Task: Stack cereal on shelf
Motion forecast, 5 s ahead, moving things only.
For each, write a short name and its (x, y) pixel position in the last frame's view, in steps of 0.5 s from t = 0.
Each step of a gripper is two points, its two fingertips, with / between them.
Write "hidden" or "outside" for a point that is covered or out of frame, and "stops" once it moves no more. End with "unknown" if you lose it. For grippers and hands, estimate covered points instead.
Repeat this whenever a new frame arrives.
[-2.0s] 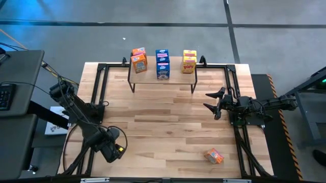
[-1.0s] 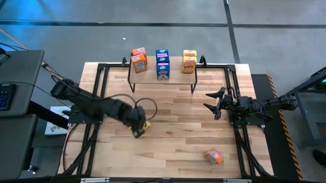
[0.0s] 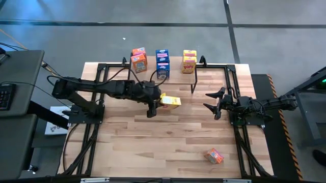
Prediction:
yellow cereal box: (171, 103) (174, 96) (174, 90) (172, 94) (170, 100) (169, 107) (169, 112) (171, 114) stops
robot's left gripper: (163, 99)/(164, 105) (167, 93)/(167, 99) (167, 88)/(167, 94) (164, 91)/(166, 96) (163, 98)/(164, 103) (160, 102)/(162, 106) (162, 109)/(163, 113) (166, 111)/(166, 116) (167, 111)/(167, 116) (168, 111)/(168, 116) (171, 111)/(170, 117)
robot's right gripper: (203, 104)/(205, 95) (203, 105)/(204, 96) (202, 109)/(204, 97) (203, 106)/(204, 96) (209, 101)/(208, 91) (196, 102)/(198, 90) (182, 110)/(184, 98) (176, 115)/(177, 103) (171, 119)/(172, 107) (170, 119)/(171, 109) (171, 118)/(171, 112)

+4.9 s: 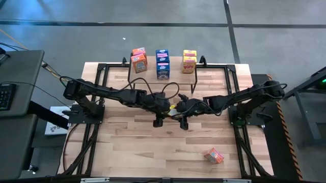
yellow cereal box: (173, 113) (173, 113) (172, 113) (177, 108) (184, 98) (190, 89) (191, 83) (188, 80) (187, 77) (187, 76) (187, 75)
robot's left gripper: (171, 110)/(170, 116) (171, 111)/(171, 116) (171, 108)/(171, 117) (170, 103)/(169, 112) (168, 101)/(168, 111) (168, 99)/(168, 109) (167, 91)/(168, 100) stops
robot's right gripper: (170, 118)/(171, 110) (171, 118)/(171, 112) (171, 118)/(171, 112) (175, 113)/(175, 107) (185, 99)/(186, 92) (190, 91)/(192, 86) (189, 85)/(190, 79) (186, 81)/(187, 75) (185, 79)/(186, 73) stops

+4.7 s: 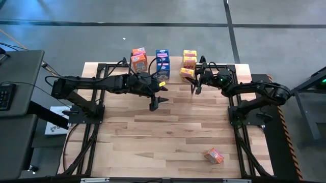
robot's right gripper: (186, 77)/(187, 72) (186, 76)/(187, 71) (186, 75)/(188, 70) (186, 75)/(188, 69) (187, 75)/(191, 68) (191, 76)/(194, 68) (194, 82)/(197, 74) (188, 91)/(191, 83) (185, 87)/(189, 80) (185, 86)/(190, 79) (186, 84)/(191, 77)

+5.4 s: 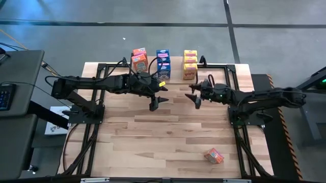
robot's left gripper: (168, 90)/(168, 99) (168, 90)/(168, 99) (168, 90)/(168, 99) (168, 90)/(168, 99) (168, 90)/(168, 99) (168, 90)/(168, 99) (168, 90)/(168, 99) (168, 90)/(168, 99) (168, 90)/(168, 99) (168, 95)/(168, 104) (169, 104)/(168, 114)
robot's right gripper: (185, 93)/(188, 86) (194, 111)/(197, 103) (203, 133)/(209, 125) (210, 150)/(217, 142) (214, 161)/(220, 152) (213, 161)/(219, 153) (211, 157)/(215, 152) (206, 153)/(208, 149) (195, 143)/(196, 138) (187, 130)/(188, 125) (181, 117)/(182, 111)

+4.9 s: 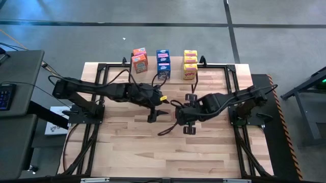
orange cereal box: hidden hidden hidden hidden hidden hidden hidden hidden (175, 110) (171, 103) (165, 96)
robot's left gripper: (169, 103)/(168, 113) (174, 107)/(173, 116) (174, 107)/(173, 116) (175, 108)/(173, 118) (174, 109)/(173, 118) (174, 111)/(174, 116) (174, 111)/(174, 116) (174, 111)/(174, 116) (174, 109)/(173, 115) (166, 100)/(166, 105) (159, 92)/(159, 97)
robot's right gripper: (182, 118)/(182, 113) (181, 113)/(181, 107) (181, 114)/(181, 109) (181, 116)/(182, 110) (177, 116)/(178, 111) (177, 116)/(178, 111) (177, 117)/(178, 111) (178, 120)/(179, 109) (189, 104)/(192, 91) (201, 99)/(204, 88) (205, 97)/(210, 88)

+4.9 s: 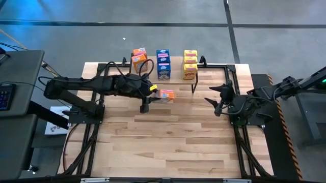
orange cereal box: (166, 96) (163, 94) (162, 94) (162, 93) (161, 91) (159, 89) (151, 88) (145, 87) (143, 82) (142, 77) (140, 76)
robot's left gripper: (161, 93)/(161, 98) (157, 91)/(157, 96) (157, 90)/(158, 95) (157, 90)/(157, 95) (157, 87)/(158, 93) (154, 85)/(155, 91) (147, 83)/(148, 89) (142, 85)/(144, 90) (140, 81)/(142, 85) (139, 76)/(140, 80) (137, 75)/(139, 79)
robot's right gripper: (204, 98)/(209, 88) (207, 99)/(212, 91) (206, 104)/(209, 96) (204, 105)/(206, 98) (204, 112)/(204, 102) stops

